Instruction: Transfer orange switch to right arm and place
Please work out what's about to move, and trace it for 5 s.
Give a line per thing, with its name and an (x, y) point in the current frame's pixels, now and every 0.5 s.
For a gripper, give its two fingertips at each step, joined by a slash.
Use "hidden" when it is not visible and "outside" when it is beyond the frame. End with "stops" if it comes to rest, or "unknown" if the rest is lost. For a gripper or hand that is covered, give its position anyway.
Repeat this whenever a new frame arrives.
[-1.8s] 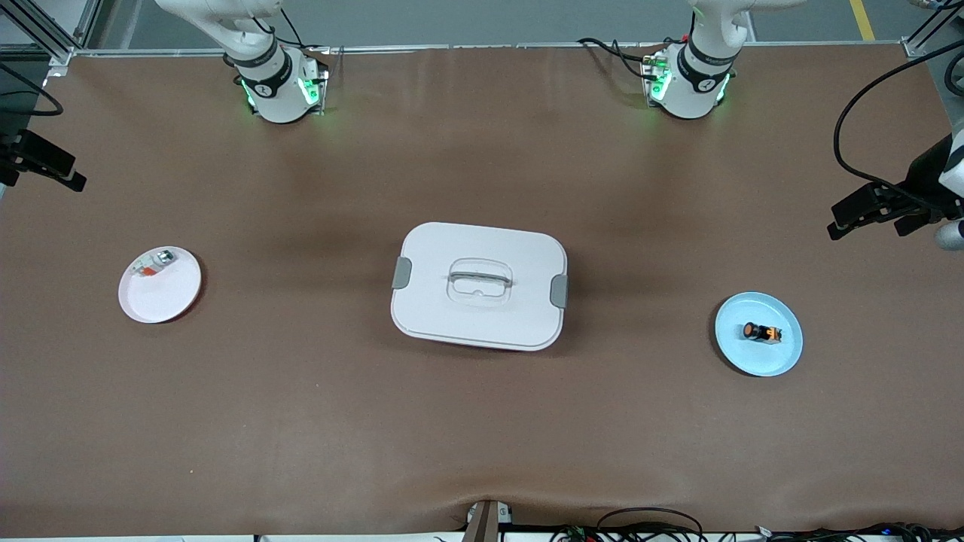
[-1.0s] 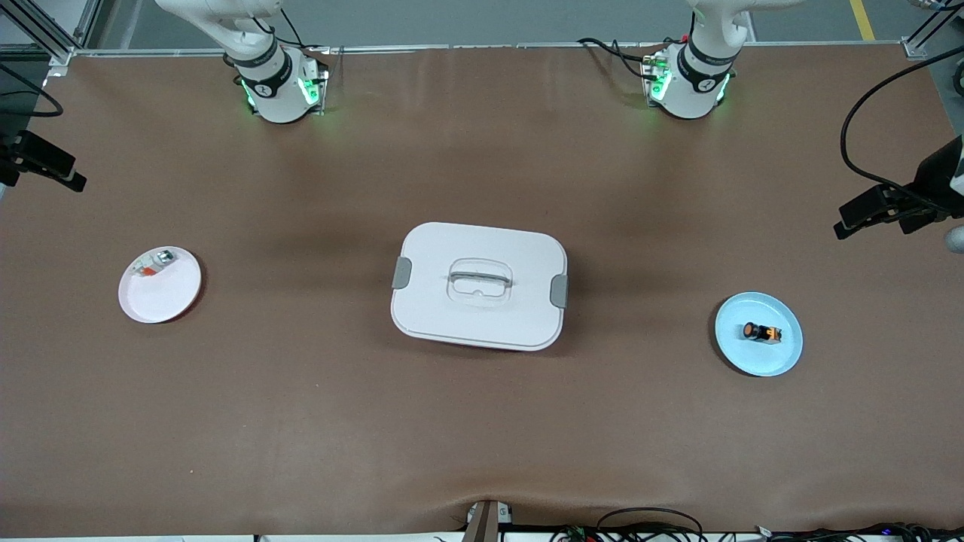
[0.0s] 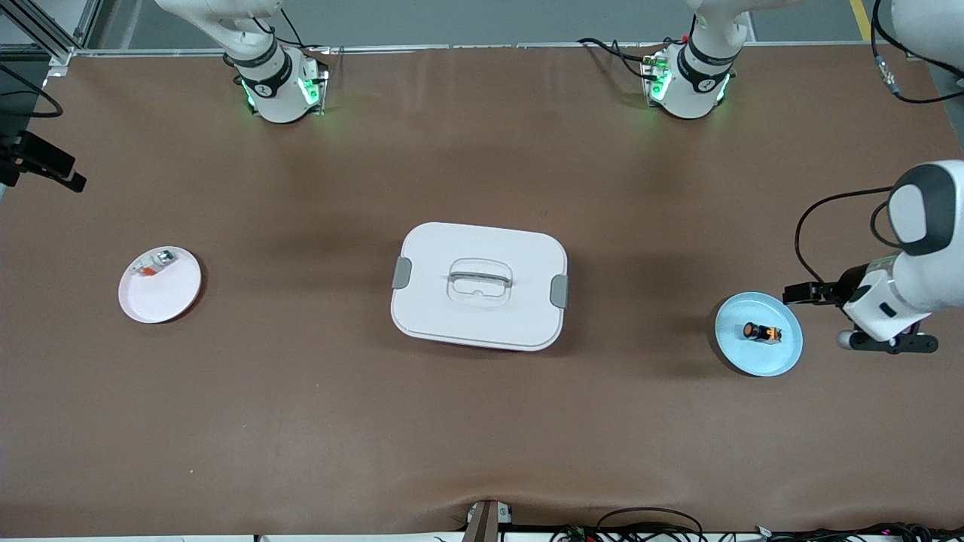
orange and black switch: (762, 333) (762, 333) (762, 333) (762, 333) (762, 333) (762, 333) (764, 331) (774, 321) (782, 297) (774, 258) (730, 227)
robot's left gripper: (788, 300)/(835, 302) (769, 330)/(814, 333) (759, 335)/(801, 340) (747, 331)/(787, 337) (742, 332)/(781, 339) (744, 333)/(777, 338) (746, 333)/(775, 338) (755, 332)/(785, 336) (767, 304)/(799, 306) (768, 254)/(803, 253) (714, 233)/(743, 221)

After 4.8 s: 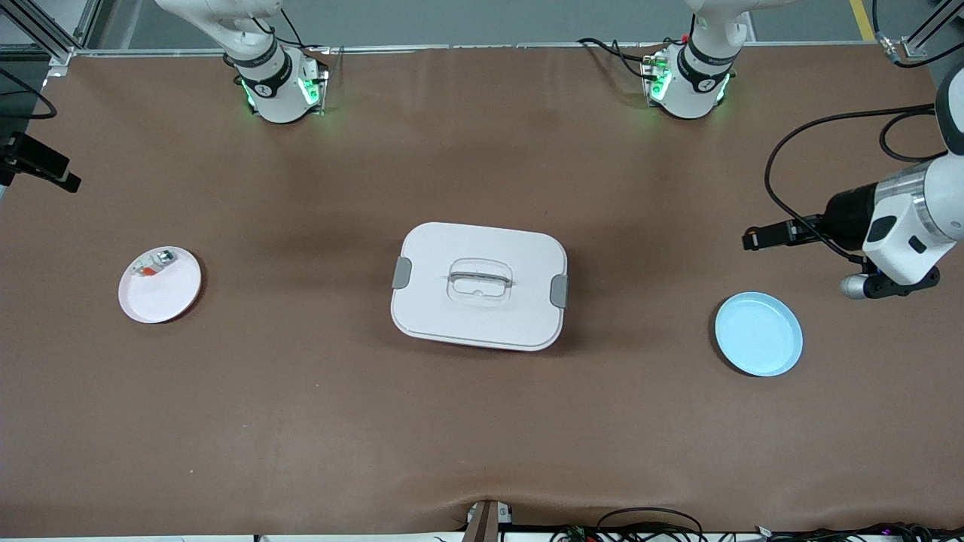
orange and black switch: (761, 238) (692, 214) (623, 189) (554, 165) (492, 177) (467, 176) (464, 176) (464, 176) (464, 176) (464, 176) (452, 190)
robot's left gripper: (745, 243)/(777, 237) (675, 216)/(702, 200) (620, 198)/(641, 171) (539, 194)/(552, 158) (477, 215)/(485, 178) (460, 209)/(467, 173) (458, 207)/(465, 170) stops
robot's right gripper: (14, 180)/(75, 186) (18, 188)/(79, 194) (82, 203)/(132, 201) (204, 200)/(239, 188) (313, 170)/(347, 150) (405, 183)/(442, 166) (419, 189)/(452, 165) (441, 198)/(476, 173) (448, 198)/(480, 175) (466, 189)/(482, 178) (468, 188)/(484, 176)

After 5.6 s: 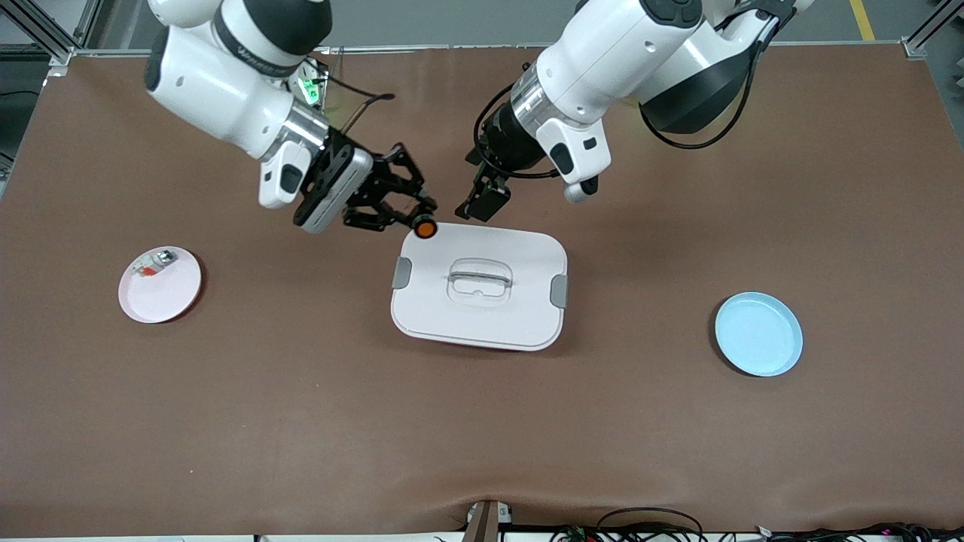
orange and black switch: (422, 224) (337, 241) (236, 254) (210, 262) (185, 269) (161, 277) (162, 279) (164, 282) stops
robot's left gripper: (461, 213)/(470, 163) (507, 250)/(513, 199) (593, 289)/(602, 241) (660, 276)/(679, 237) (700, 258)/(741, 245) (765, 252)/(815, 248) (812, 234)/(868, 231) (822, 233)/(878, 229) (825, 230)/(881, 226) (829, 223)/(885, 219) (826, 220)/(882, 217)
robot's right gripper: (419, 225)/(435, 207) (334, 244)/(347, 224) (225, 261)/(235, 240) (167, 269)/(176, 249) (147, 281)/(155, 263) (149, 285)/(156, 268) (151, 287)/(157, 271) (155, 291)/(161, 276) stops

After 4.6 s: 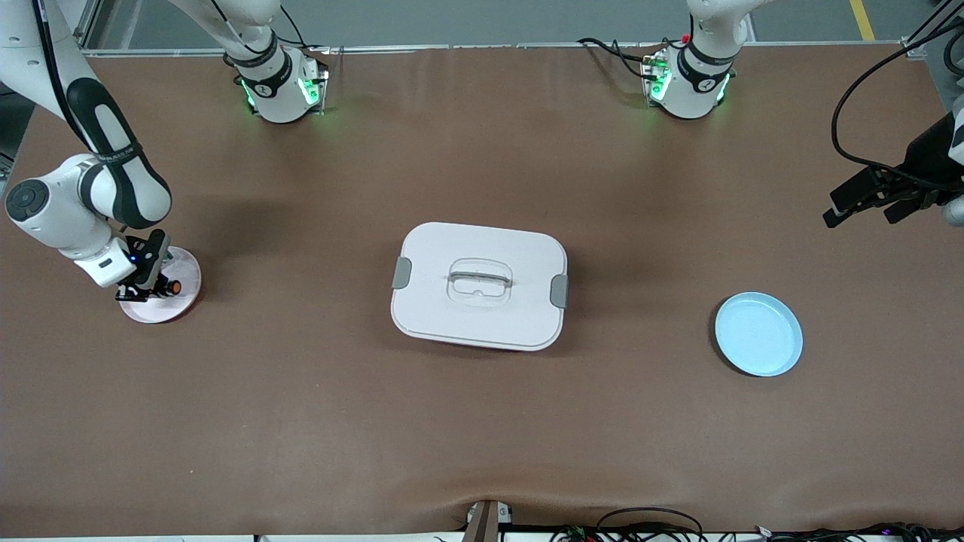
robot's right gripper: (154, 296)/(160, 280) (156, 295)/(161, 280) (150, 302)/(159, 276) (130, 304)/(143, 266) (80, 296)/(104, 257) (46, 274)/(84, 239) (46, 249)/(89, 222) (83, 239)/(131, 224) (92, 231)/(145, 226) (72, 219)/(128, 219) (24, 216)/(86, 217)

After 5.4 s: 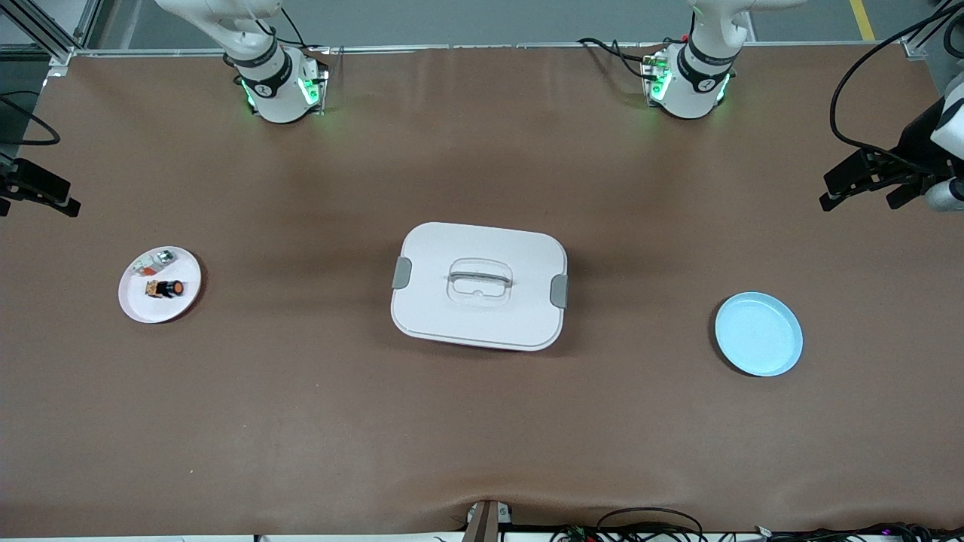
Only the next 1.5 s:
robot's right gripper: (9, 210)/(75, 211) (6, 201)/(72, 201) (17, 188)/(82, 186) (18, 179)/(83, 176)

